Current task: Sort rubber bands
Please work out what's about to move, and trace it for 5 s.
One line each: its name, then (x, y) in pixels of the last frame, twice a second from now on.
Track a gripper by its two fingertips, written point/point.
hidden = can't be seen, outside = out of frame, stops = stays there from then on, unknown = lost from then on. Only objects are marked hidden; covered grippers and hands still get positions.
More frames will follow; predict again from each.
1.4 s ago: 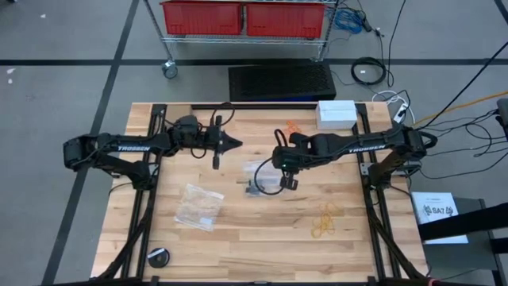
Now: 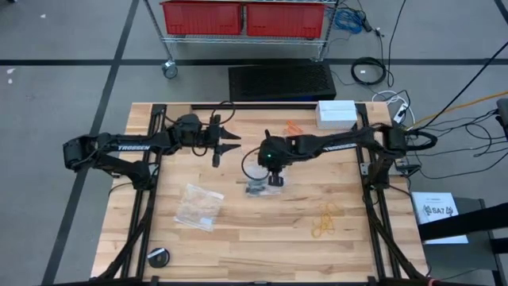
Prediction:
robot's right gripper: (265, 166)/(265, 166) (269, 171)/(269, 171) (269, 144)/(270, 142) (270, 170)/(272, 161) (269, 172)/(270, 166) (267, 175)/(269, 168) (269, 170)/(269, 169) (269, 169)/(269, 167) (270, 171)/(270, 167) (269, 167)/(269, 167) (265, 176)/(267, 170)

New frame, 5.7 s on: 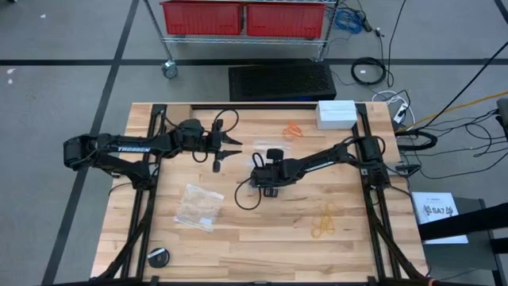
robot's left gripper: (242, 145)/(241, 152) (242, 148)/(241, 155) (243, 155)/(242, 163) (243, 152)/(242, 160) (243, 150)/(242, 158) (244, 162)/(242, 171) (246, 162)/(245, 171) (249, 175)/(247, 184) (248, 172)/(246, 181) (249, 175)/(246, 184) (248, 180)/(245, 189)
robot's right gripper: (267, 170)/(267, 170) (265, 166)/(265, 166) (266, 167)/(266, 167) (265, 200)/(266, 190) (265, 193)/(266, 189) (267, 192)/(267, 191) (269, 181)/(269, 181) (269, 183)/(269, 183) (270, 183)/(270, 183) (268, 185)/(268, 185) (268, 190)/(268, 190)

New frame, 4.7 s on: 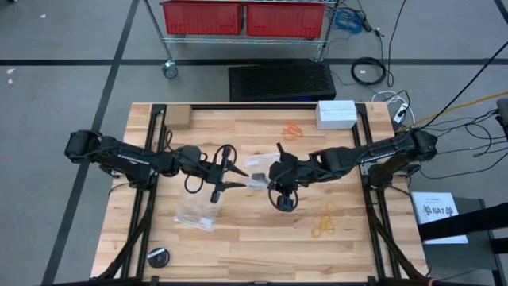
robot's left gripper: (248, 177)/(246, 186) (247, 184)/(245, 192) (249, 185)/(248, 188) (254, 186)/(254, 186) (255, 176)/(255, 176) (253, 174)/(253, 174) stops
robot's right gripper: (268, 187)/(268, 187) (267, 192)/(267, 192) (266, 193)/(266, 193) (271, 190)/(271, 184) (272, 181)/(272, 180) (267, 176)/(267, 176) (265, 178)/(266, 174) stops

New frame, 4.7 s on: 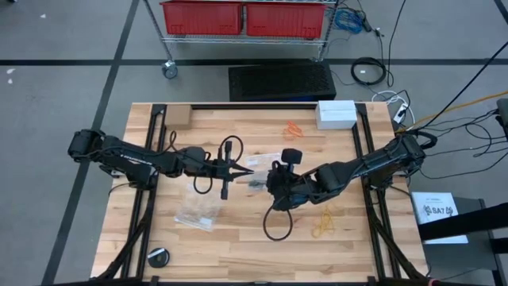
robot's right gripper: (269, 175)/(269, 171) (268, 172)/(269, 167) (265, 178)/(266, 177) (266, 178)/(266, 178) (269, 177)/(269, 177) (269, 182)/(269, 181) (270, 185)/(271, 178) (270, 179)/(270, 179) (270, 176)/(270, 176) (270, 175)/(270, 175) (267, 165)/(267, 165)

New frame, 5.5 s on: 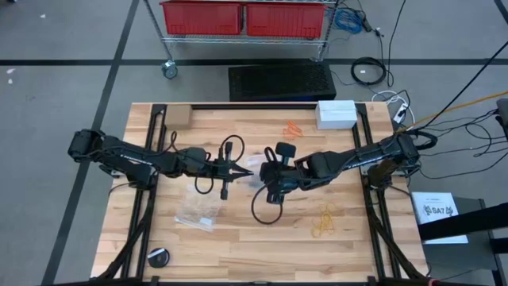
robot's right gripper: (265, 171)/(265, 171) (266, 178)/(266, 178) (262, 173)/(262, 173) (263, 185)/(263, 185) (251, 178)/(252, 176) (249, 178)/(251, 172) (248, 175)/(248, 175) (245, 173)/(245, 172) (239, 178)/(240, 175) (246, 184)/(249, 177) (274, 194)/(275, 186)

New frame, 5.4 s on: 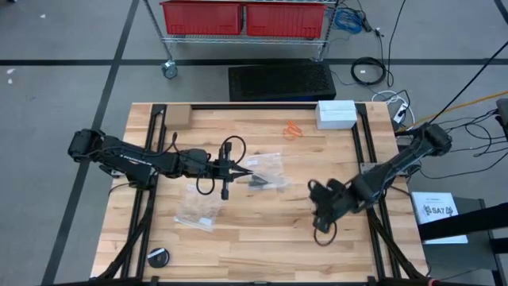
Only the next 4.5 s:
yellow rubber band: hidden hidden hidden hidden hidden (295, 181) (280, 167) (277, 163) (276, 164) (274, 158)
robot's right gripper: (313, 213)/(316, 207) (329, 218)/(332, 212) (327, 215)/(329, 211) (327, 215)/(327, 215) (317, 204)/(317, 204) (295, 177)/(295, 177) (279, 163)/(279, 163) (279, 161)/(279, 161) (278, 161)/(278, 161) (273, 156)/(273, 156)

